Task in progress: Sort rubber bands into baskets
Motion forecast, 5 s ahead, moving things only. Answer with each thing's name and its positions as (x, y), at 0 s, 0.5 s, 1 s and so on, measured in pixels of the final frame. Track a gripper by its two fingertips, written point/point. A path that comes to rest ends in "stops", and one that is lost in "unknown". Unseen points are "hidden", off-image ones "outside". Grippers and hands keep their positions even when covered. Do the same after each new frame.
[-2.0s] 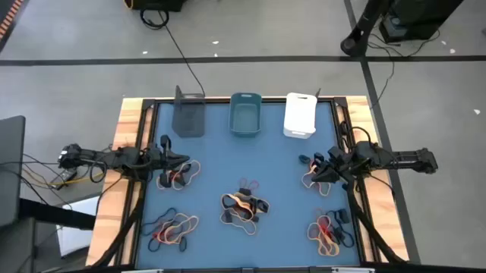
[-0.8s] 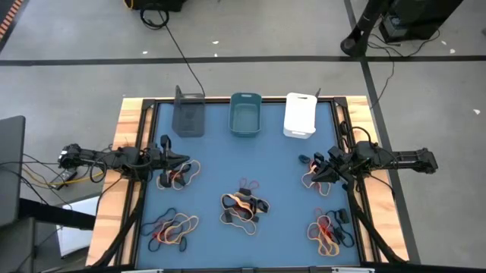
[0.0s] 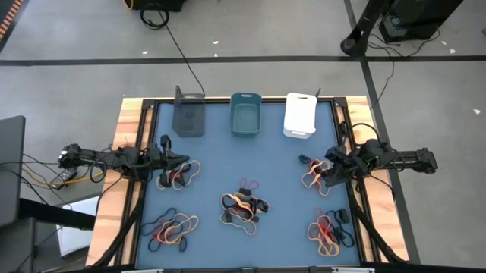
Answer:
tan rubber band: (186, 174) (186, 174) (186, 174) (186, 174) (186, 174) (186, 174) (186, 174) (186, 174) (194, 162) (197, 161) (196, 137)
robot's left gripper: (190, 159)/(190, 160) (190, 159)/(190, 160) (187, 157)/(187, 157) (187, 155)/(187, 155) (190, 147)/(192, 152) (193, 154)/(197, 160) (192, 157)/(195, 164) (193, 158)/(194, 161) (200, 150)/(200, 150) (196, 148)/(196, 148) (194, 124)/(194, 124)
robot's right gripper: (327, 185)/(326, 186) (324, 181)/(323, 181) (314, 162)/(314, 161) (308, 149)/(308, 148) (306, 141)/(306, 140) (302, 147)/(302, 146) (297, 150)/(298, 148) (295, 147)/(296, 143) stops

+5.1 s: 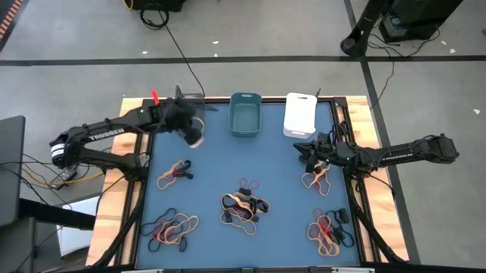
tan rubber band: (195, 133) (189, 113) (188, 121) stops
tan rubber band: (170, 174) (170, 174) (170, 174) (170, 174) (170, 174) (170, 174) (170, 174) (175, 170) (184, 158) (182, 167) (181, 175)
robot's left gripper: (193, 119)/(193, 119) (186, 101)/(187, 101) (185, 108)/(188, 110) (181, 116)/(186, 122) (177, 148)/(182, 154) (174, 162)/(178, 168) (175, 166)/(177, 169) (180, 162)/(180, 163) (180, 158)/(181, 158) (181, 171)/(182, 171) (191, 166)/(193, 170)

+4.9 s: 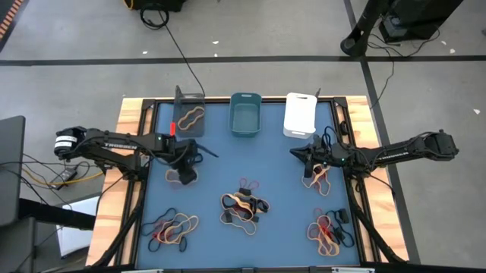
tan rubber band: (181, 175) (181, 175) (182, 175) (184, 175) (186, 174) (200, 151) (199, 140) (177, 174) (196, 152) (191, 127) (191, 119)
thin red rubber band: (182, 177) (182, 177) (182, 177) (183, 178) (184, 178) (199, 168) (198, 164) (187, 189) stops
robot's left gripper: (189, 169)/(190, 171) (194, 165)/(195, 170) (195, 166)/(195, 172) (194, 171)/(194, 172) (198, 167)/(198, 168) (201, 138)/(201, 139) (198, 134)/(198, 134) (183, 158)/(183, 158) (191, 138)/(192, 138) (192, 108)/(193, 108) (189, 103)/(189, 103)

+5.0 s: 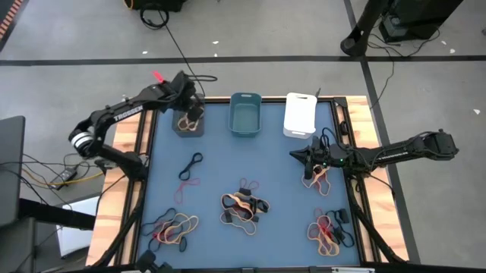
robot's left gripper: (189, 103)/(189, 103) (188, 107)/(189, 107) (186, 104)/(192, 109) (189, 106)/(195, 111) (198, 142)/(200, 149) (197, 185)/(198, 194) (205, 204)/(206, 213) (215, 209)/(217, 217) (215, 210)/(218, 218) (212, 215)/(214, 223) (193, 216)/(196, 223)

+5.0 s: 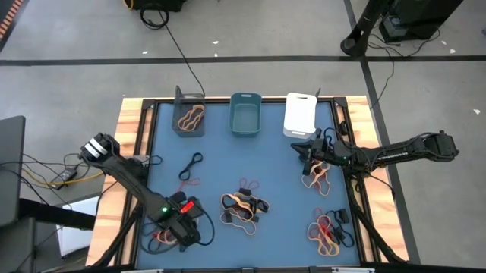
tan rubber band: (178, 230) (178, 230) (178, 230) hidden hidden hidden (191, 135) (188, 121) stops
robot's left gripper: (193, 216)/(196, 223) (189, 212)/(191, 217) (193, 217)/(193, 217) (192, 204)/(192, 204) (189, 179)/(190, 179) (189, 145)/(189, 145) (189, 115)/(190, 115) (189, 101)/(189, 102) (186, 106)/(186, 106) (187, 107)/(192, 111) (195, 104)/(201, 107)
robot's right gripper: (290, 145)/(291, 144) (289, 150)/(289, 149) (289, 151)/(289, 150) (289, 151)/(289, 151) (289, 150)/(289, 149) (289, 149)/(289, 149) (290, 143)/(290, 143) (290, 142)/(290, 142) (290, 141)/(290, 141) (286, 140)/(286, 140) (292, 128)/(293, 127)

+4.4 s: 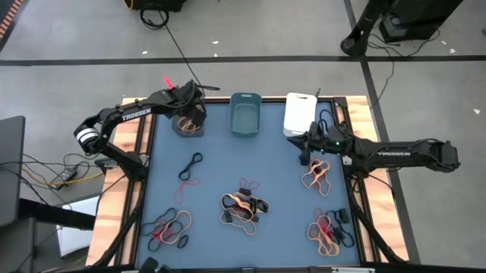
tan rubber band: (175, 227) (175, 227) (175, 227) (175, 227) (175, 227) (175, 227) (175, 227) (175, 227) (175, 227) (178, 226) (184, 203)
robot's left gripper: (187, 107)/(192, 110) (195, 104)/(200, 108) (196, 96)/(202, 99) (198, 98)/(204, 102) (202, 125)/(207, 130) (195, 167)/(198, 173) (194, 197)/(195, 204) (186, 206)/(186, 213) (185, 208)/(185, 214) (188, 214)/(188, 214) (190, 196)/(190, 196)
robot's right gripper: (287, 139)/(287, 139) (289, 132)/(289, 132) (298, 120)/(298, 120) (291, 127)/(291, 127) (284, 125)/(284, 124) (275, 149)/(276, 149) (275, 155)/(275, 154) stops

